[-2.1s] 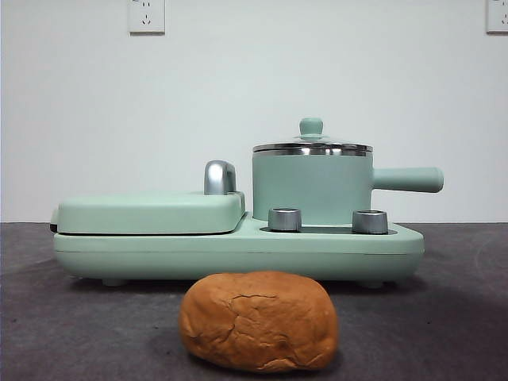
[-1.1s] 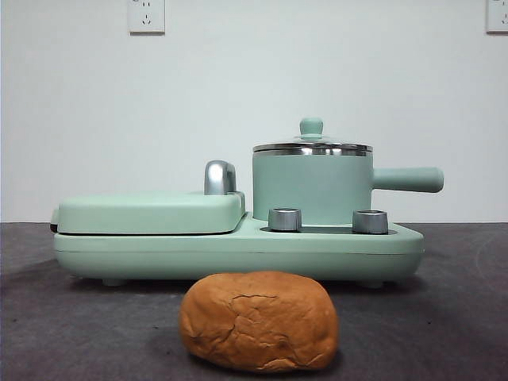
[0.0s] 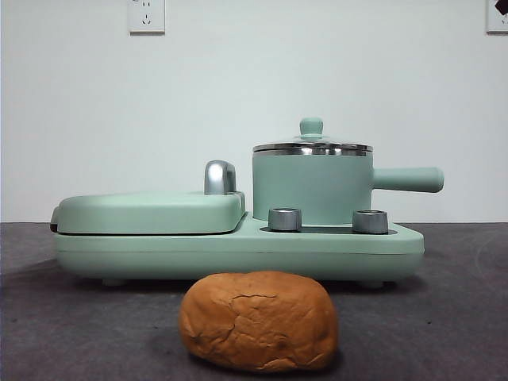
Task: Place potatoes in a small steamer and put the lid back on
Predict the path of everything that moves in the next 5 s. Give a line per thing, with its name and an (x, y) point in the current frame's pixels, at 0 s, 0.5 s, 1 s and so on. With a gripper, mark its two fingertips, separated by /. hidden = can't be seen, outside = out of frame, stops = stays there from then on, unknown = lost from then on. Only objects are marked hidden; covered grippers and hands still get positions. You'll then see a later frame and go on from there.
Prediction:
glass lid with green knob: (313, 141) (313, 141) (313, 141) (313, 141) (313, 141) (313, 141) (313, 141) (313, 141) (312, 141) (311, 136) (287, 101)
left gripper: outside outside (96, 13)/(112, 1) (174, 44)/(194, 33) (240, 38)/(266, 31) (284, 94)/(310, 86) (300, 121)/(326, 116) (305, 130)/(329, 126) (312, 133)/(327, 129) (314, 126)/(324, 122) (291, 86)/(301, 81)
right gripper: (496, 7)/(503, 14) (480, 11)/(487, 18) (478, 7)/(486, 15) (476, 5)/(484, 13) (476, 5)/(484, 13) (476, 5)/(484, 13) (476, 5)/(484, 13) (476, 5)/(484, 13) (476, 5)/(484, 13) (476, 5)/(484, 13) (476, 6)/(491, 12)

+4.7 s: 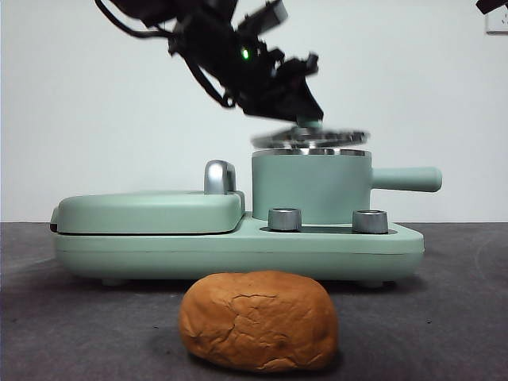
glass lid with green knob: (310, 133) (273, 80) (228, 39) (151, 41) (94, 36) (93, 38) (92, 39) (91, 40) (91, 40) (91, 40) (94, 53)
brown potato: (259, 321) (259, 321) (259, 321) (259, 321) (259, 321) (259, 321) (263, 325) (319, 231) (352, 59) (320, 50) (314, 113)
left gripper: (313, 121)/(322, 117) (277, 63)/(287, 58) (233, 18)/(244, 13) (158, 21)/(170, 14) (105, 12)/(118, 5) (102, 15)/(117, 8) (101, 17)/(115, 10) (101, 17)/(115, 10) (101, 17)/(115, 10) (101, 17)/(115, 10) (105, 31)/(121, 23)
right gripper: (476, 5)/(484, 13) (476, 7)/(496, 10) (465, 8)/(492, 9) (401, 27)/(420, 34) (305, 125)/(322, 132) (272, 275)/(311, 257) (269, 344)/(313, 315) (319, 239)/(366, 220) (342, 52)/(390, 58) (309, 46)/(349, 53) (303, 110)/(335, 113)

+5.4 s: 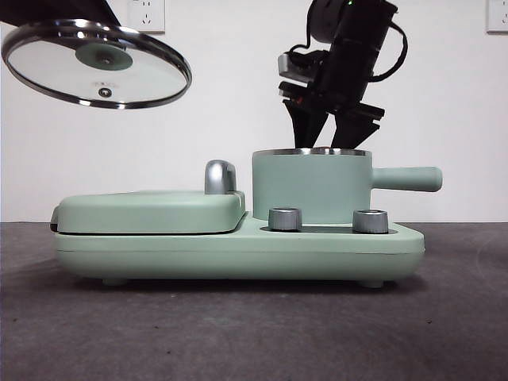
glass lid with green knob: (97, 64) (102, 65) (115, 54) (142, 44) (189, 62) (243, 94) (283, 92) (304, 113) (312, 132) (312, 138) (312, 139)
left gripper: (110, 44)/(125, 34) (114, 44)/(130, 35) (127, 34)/(141, 25) (151, 25)/(165, 17) (196, 41)/(209, 35) (248, 76)/(260, 70) (287, 78)/(298, 73) (308, 100)/(318, 96) (316, 122)/(325, 118) (316, 129)/(326, 125) (315, 131)/(325, 127)
right gripper: (303, 164)/(328, 164) (300, 168)/(332, 171) outside outside outside outside (501, 6)/(506, 13) (503, 8)/(506, 15) outside outside outside

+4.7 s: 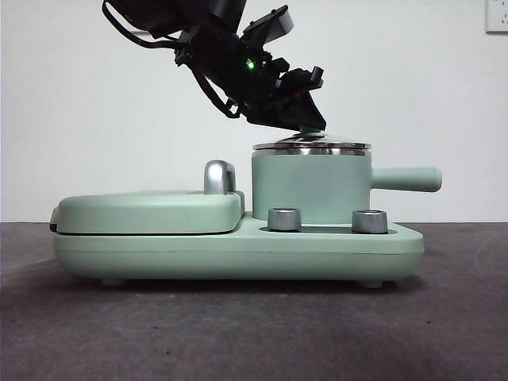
left gripper: (315, 130)/(325, 127) (315, 131)/(325, 128) (315, 132)/(325, 129) (311, 132)/(324, 127) (294, 124)/(322, 115) (251, 113)/(285, 93) (184, 100)/(219, 74) (101, 110)/(141, 81) (23, 143)/(63, 109) outside outside

